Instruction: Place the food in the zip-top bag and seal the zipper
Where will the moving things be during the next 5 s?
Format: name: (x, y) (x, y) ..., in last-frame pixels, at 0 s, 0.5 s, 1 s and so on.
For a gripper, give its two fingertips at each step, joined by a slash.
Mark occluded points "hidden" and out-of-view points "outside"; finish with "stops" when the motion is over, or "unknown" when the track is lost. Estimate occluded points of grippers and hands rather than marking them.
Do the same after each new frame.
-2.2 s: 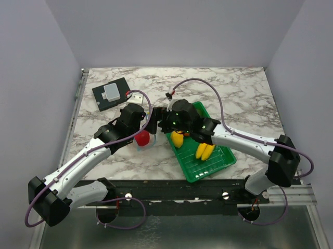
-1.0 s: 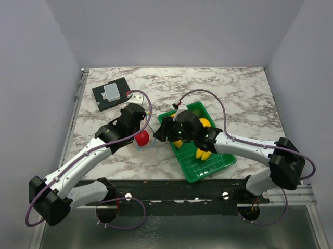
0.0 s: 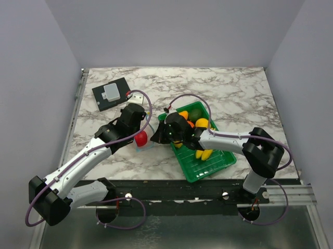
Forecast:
clear zip-top bag: (142, 133) (141, 129) (141, 125) (147, 123) (148, 132) (149, 129) (150, 125) (149, 120) (149, 117) (154, 128) (155, 140)
red apple: (140, 138) (140, 134) (139, 131) (151, 127) (151, 131) (150, 131) (148, 131) (147, 128) (149, 128) (155, 141) (157, 155)
yellow-orange peach: hidden hidden (132, 126) (148, 127) (148, 129) (148, 126) (149, 123) (144, 119) (143, 121) (152, 135) (156, 149)
robot's left gripper: (134, 120)/(134, 120) (131, 121)/(131, 121) (125, 118)/(126, 118) (127, 120)/(127, 120) (136, 135)/(136, 135) (141, 118)/(141, 118) (145, 127)/(145, 127) (141, 113)/(142, 113) (140, 115)/(140, 115) (148, 126)/(148, 126) (150, 141)/(150, 141)
robot's right gripper: (152, 139)/(152, 139) (151, 135)/(151, 135) (152, 128)/(152, 128) (157, 114)/(157, 114) (156, 128)/(156, 128) (158, 115)/(158, 115) (157, 123)/(157, 123) (161, 117)/(161, 117) (163, 114)/(163, 114) (164, 122)/(164, 122) (168, 143)/(168, 143)

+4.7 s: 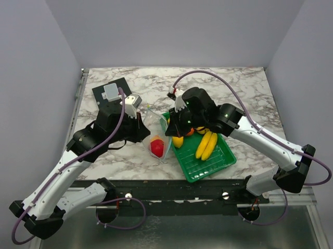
clear zip-top bag: (156, 134) (155, 143) (153, 142) (152, 142) (156, 146) (158, 152) (158, 141) (155, 133) (154, 128) (153, 121) (151, 110)
red apple: (158, 148) (156, 159) (153, 157) (152, 156) (157, 161) (161, 168) (159, 156) (153, 143) (148, 136) (145, 127) (145, 114)
yellow-orange peach: (156, 143) (156, 153) (155, 151) (154, 151) (159, 155) (163, 162) (165, 156) (163, 149) (160, 145) (156, 137) (154, 124)
robot's left gripper: (150, 132)/(150, 132) (146, 143)/(147, 144) (138, 141)/(141, 142) (137, 139)/(140, 140) (143, 142)/(143, 142) (148, 148)/(148, 148) (150, 138)/(150, 138) (142, 123)/(142, 123) (142, 119)/(142, 119) (141, 110)/(141, 110) (140, 108)/(140, 107)
robot's right gripper: (166, 134)/(166, 134) (167, 144)/(167, 144) (166, 142)/(166, 142) (165, 140)/(165, 140) (166, 141)/(166, 141) (169, 151)/(169, 151) (159, 128)/(159, 128) (165, 116)/(165, 116) (165, 114)/(165, 114) (165, 110)/(165, 110) (163, 106)/(163, 106)

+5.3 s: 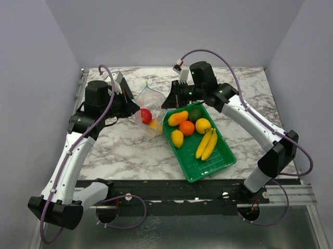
clear zip-top bag: (150, 111) (149, 121) (143, 111) (141, 110) (141, 115) (139, 117) (141, 121) (143, 123) (142, 123) stops
red apple: (144, 116) (139, 123) (135, 112) (138, 114) (138, 118) (135, 118) (132, 119) hidden hidden (134, 120) (134, 120)
yellow-orange peach: (154, 127) (149, 131) (141, 125) (139, 130) (140, 134) (135, 132) (133, 133) stops
robot's left gripper: (139, 107)/(139, 107) (140, 121)/(140, 121) (138, 95)/(138, 95) (136, 101)/(136, 101) (132, 107)/(132, 107) (129, 104)/(130, 103) (138, 112)/(138, 112) (141, 118)/(141, 118) stops
robot's right gripper: (162, 107)/(162, 107) (158, 120)/(158, 120) (153, 106)/(153, 106) (154, 111)/(154, 111) (155, 114)/(155, 114) (151, 114)/(151, 114) (157, 126)/(157, 126) (159, 121)/(161, 121) (163, 115)/(172, 115) (174, 127)/(185, 127) (175, 135)/(188, 137)

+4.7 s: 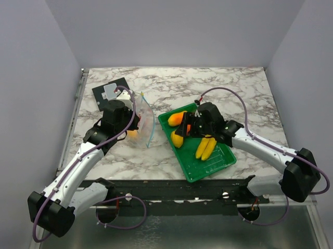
yellow lemon: (177, 139) (177, 139) (177, 138) (176, 138) (178, 131) (178, 123) (164, 115) (151, 114) (146, 116) (145, 122) (144, 128)
robot's right gripper: (176, 132)/(188, 133) (174, 137)/(187, 140) (172, 136)/(184, 139) (172, 135)/(181, 138) (177, 130)/(184, 132) (177, 121)/(184, 122) (162, 115)/(168, 113) (150, 115)/(156, 113) (144, 118)/(150, 116) (142, 120)/(154, 117) (144, 117)/(158, 113)

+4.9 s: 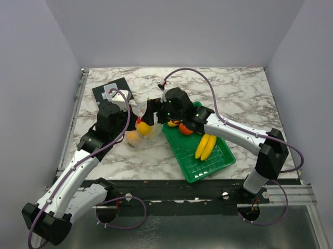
round orange: (187, 128) (187, 128) (187, 128) (187, 128) (186, 128) (186, 128) (181, 119) (171, 114) (158, 114) (148, 121) (146, 121)
robot's right gripper: (142, 119)/(156, 115) (155, 111)/(170, 108) (174, 120)/(191, 118) (179, 126)/(197, 124) (177, 127)/(194, 125) (181, 128)/(192, 127) (179, 121)/(192, 120) (169, 114)/(180, 111) (156, 118)/(164, 113) (146, 125)/(154, 119) (144, 125)/(154, 120)

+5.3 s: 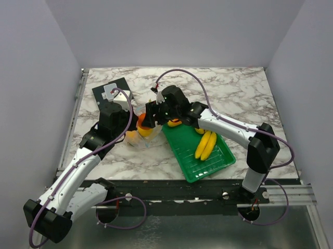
clear zip-top bag: (143, 126) (143, 126) (143, 126) (143, 126) (143, 126) (144, 125) (146, 119) (147, 121) (147, 127) (148, 130) (147, 130)
red apple: (135, 123) (135, 123) (135, 123) (135, 123) (135, 123) (136, 122) (144, 117) (145, 118) (144, 123) (143, 128) (140, 127)
yellow-orange peach: (133, 137) (132, 137) (132, 137) (132, 137) (132, 137) (134, 137) (143, 134) (144, 136) (142, 141) (141, 144) (139, 143)
yellow lemon: (145, 129) (145, 129) (144, 128) (144, 128) (144, 128) (146, 127) (153, 122) (155, 125) (153, 132) (152, 135) (151, 134)
round orange: (146, 121) (144, 125) (141, 135) (141, 135) (141, 135) (142, 135) (146, 132) (147, 134) (147, 139) (149, 143) (149, 142)
robot's left gripper: (137, 117)/(137, 117) (137, 117)/(138, 117) (137, 117)/(138, 117) (137, 117)/(137, 117) (137, 117)/(137, 117) (137, 116)/(137, 116) (132, 113)/(133, 113) (137, 124)/(137, 124) (138, 118)/(138, 118) (137, 122)/(137, 122) (139, 121)/(139, 121)
robot's right gripper: (143, 125)/(153, 120) (139, 124)/(153, 118) (143, 123)/(156, 116) (151, 125)/(164, 120) (156, 129)/(163, 127) (157, 123)/(157, 123) (160, 116)/(160, 116) (160, 126)/(160, 126) (160, 128)/(160, 128) stops

